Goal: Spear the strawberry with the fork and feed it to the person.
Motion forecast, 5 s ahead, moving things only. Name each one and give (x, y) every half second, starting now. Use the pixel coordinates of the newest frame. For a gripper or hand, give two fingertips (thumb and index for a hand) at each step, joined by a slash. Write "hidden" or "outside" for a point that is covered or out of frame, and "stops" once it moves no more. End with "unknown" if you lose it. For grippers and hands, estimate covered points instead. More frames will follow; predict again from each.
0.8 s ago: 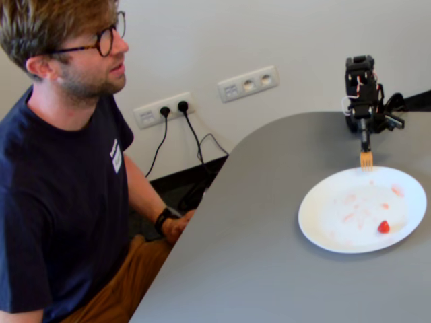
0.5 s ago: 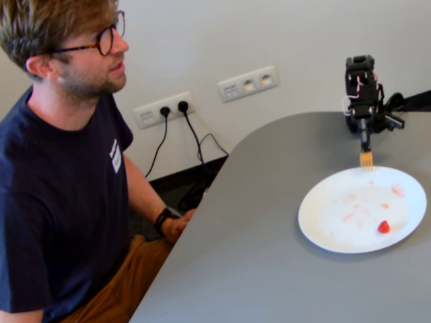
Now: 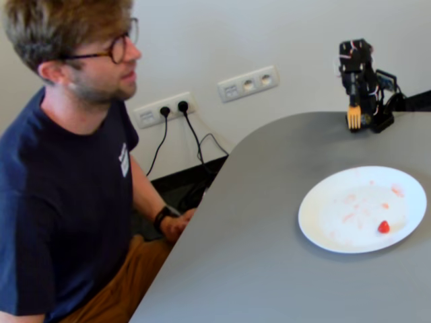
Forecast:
red strawberry: (384, 227) (384, 227) (388, 221) (393, 215) (383, 183) (372, 152) (288, 88) (225, 65) (200, 73) hidden hidden
wooden fork: (354, 112) (376, 169) (380, 187) (385, 206) (374, 174) (364, 142) (287, 78) (232, 54) (211, 62) (234, 53) (283, 31)
black robot gripper: (354, 106)/(356, 104) (376, 164)/(378, 161) (380, 183)/(382, 180) (384, 203)/(386, 200) (373, 169)/(375, 167) (361, 136)/(364, 134) (287, 72)/(290, 76) (231, 51)/(233, 58) (206, 60)/(208, 68) (229, 50)/(232, 58) (281, 28)/(284, 35)
human hand on the right: outside outside outside outside outside outside outside (430, 39)/(426, 26) (430, 44)/(419, 32) outside outside

